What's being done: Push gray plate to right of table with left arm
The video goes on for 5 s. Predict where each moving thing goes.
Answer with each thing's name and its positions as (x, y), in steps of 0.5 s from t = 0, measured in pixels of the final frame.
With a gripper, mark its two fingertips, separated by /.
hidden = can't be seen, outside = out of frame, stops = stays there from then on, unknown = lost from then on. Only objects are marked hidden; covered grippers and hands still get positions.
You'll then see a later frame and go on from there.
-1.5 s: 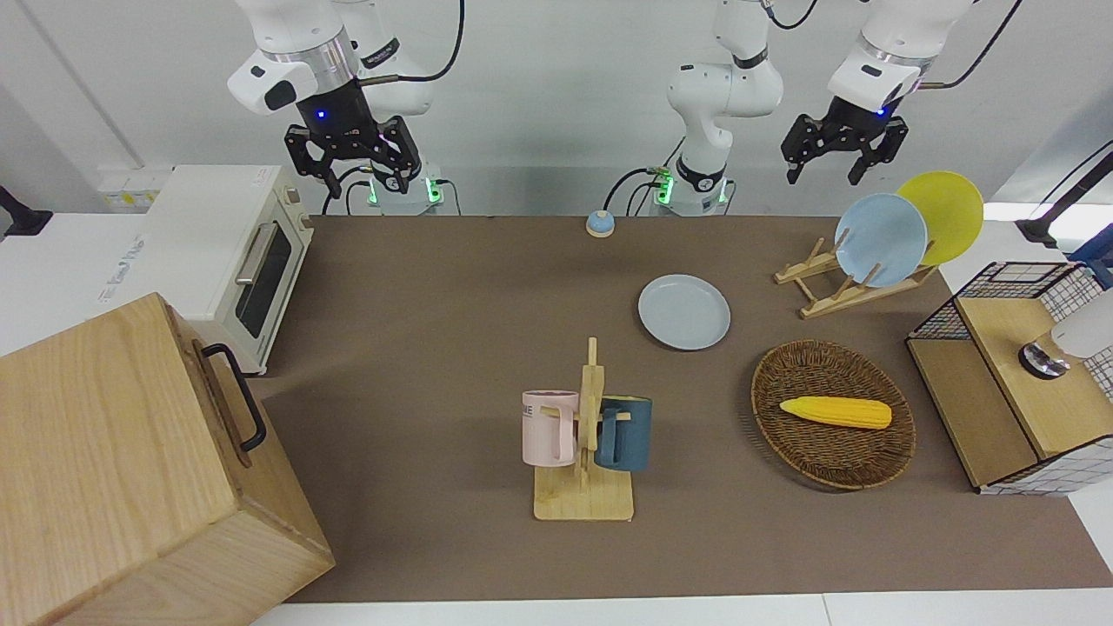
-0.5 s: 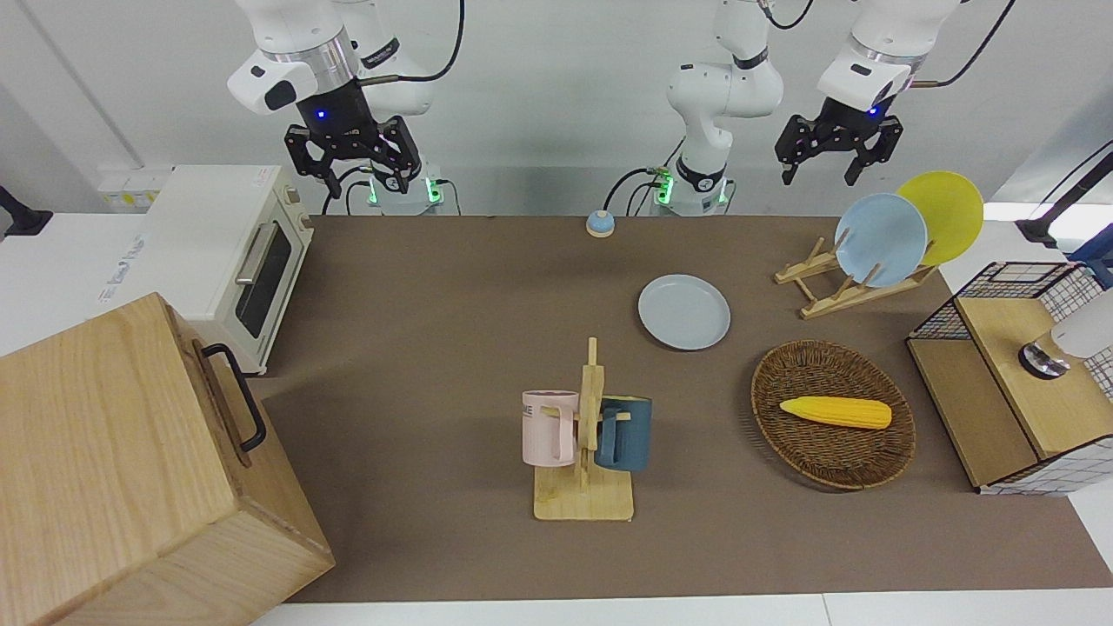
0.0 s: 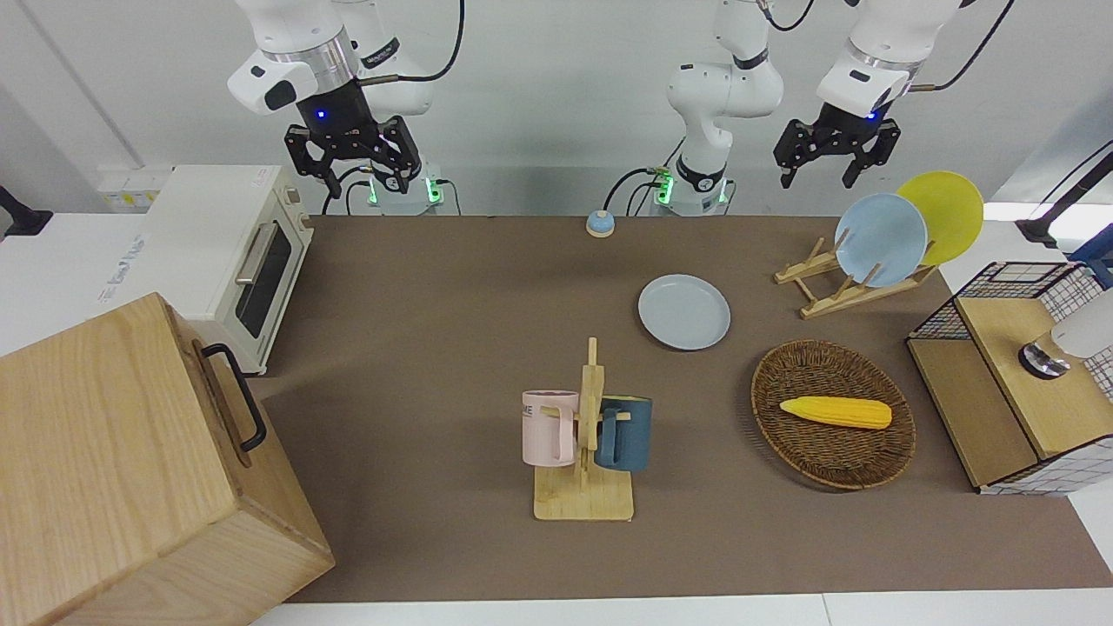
gray plate: (683, 311) (683, 311) (683, 311) (683, 311) (683, 311) (683, 311) (683, 311) (687, 312) (685, 313) (676, 315) (657, 315)
right gripper: (784, 188)/(847, 188) (770, 226)/(828, 225) (755, 264)/(809, 263) (741, 288)/(791, 286) (727, 309)/(772, 308) (719, 313)/(761, 311) (720, 315)/(745, 313) (722, 314)/(731, 313) (720, 313)/(727, 311) (711, 313)/(718, 311) (692, 313)/(699, 311)

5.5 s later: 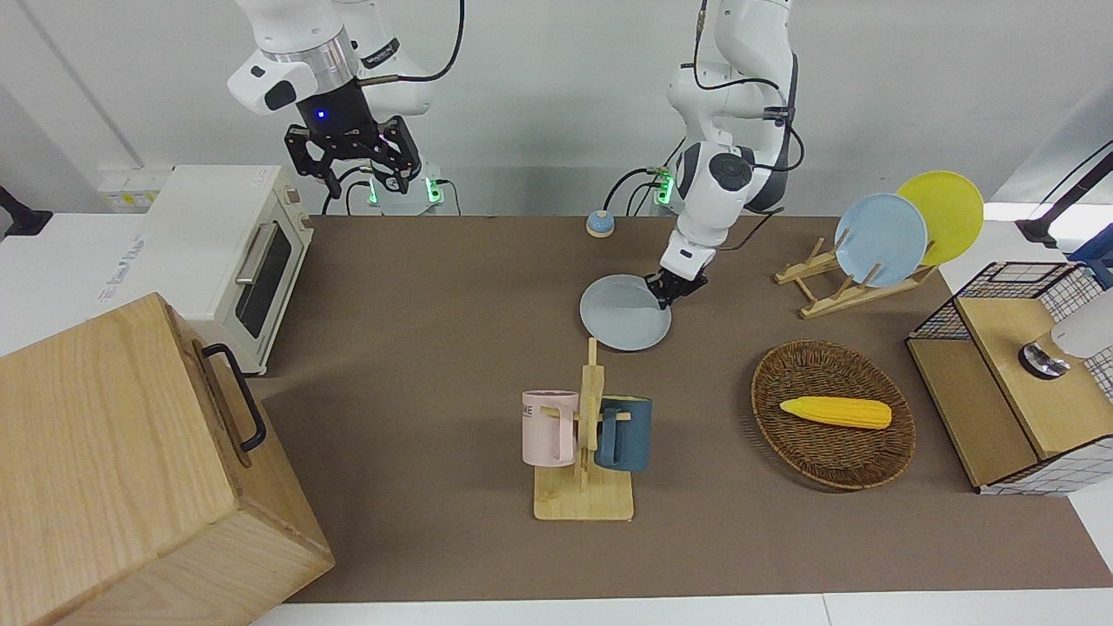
gray plate: (626, 313) (602, 310) (578, 306) (554, 303) (531, 301) (515, 301) (488, 303) stops
right gripper: (661, 309)/(668, 308) (637, 307)/(644, 305) (614, 304)/(621, 303) (591, 302)/(598, 300) (570, 301)/(577, 299) (553, 301)/(560, 299) (527, 302)/(535, 301) (517, 300)/(529, 300) (501, 293)/(541, 295) (527, 291)/(572, 292) (577, 289)/(623, 291)

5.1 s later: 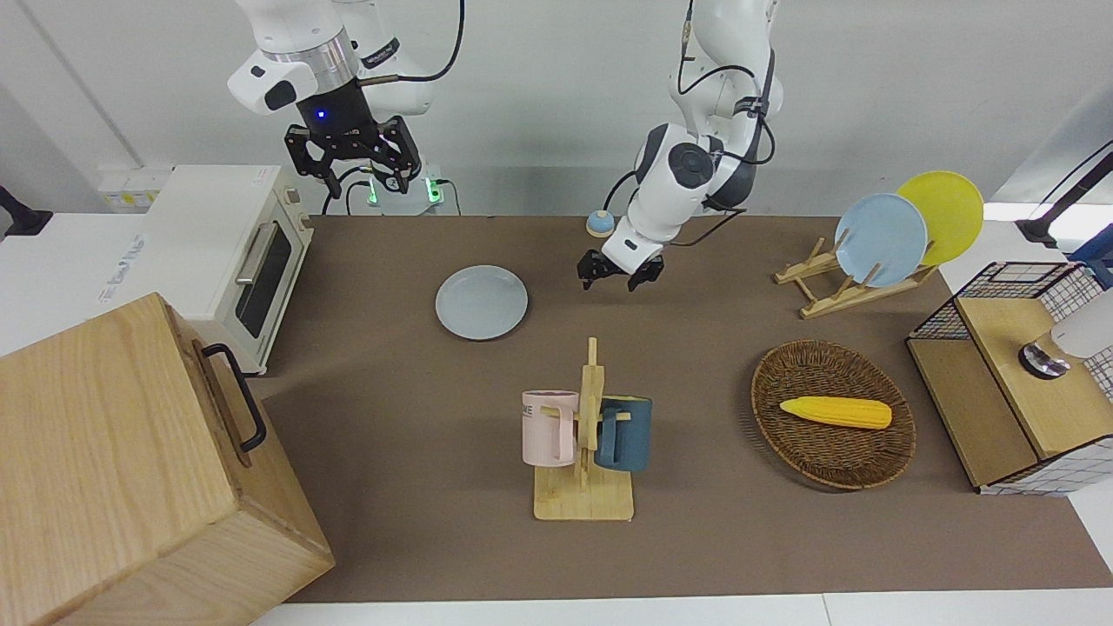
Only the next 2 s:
right gripper: (584, 289)/(630, 290) (626, 276)/(676, 277) (668, 263)/(722, 264) (723, 225)/(781, 225) (750, 211)/(808, 209)

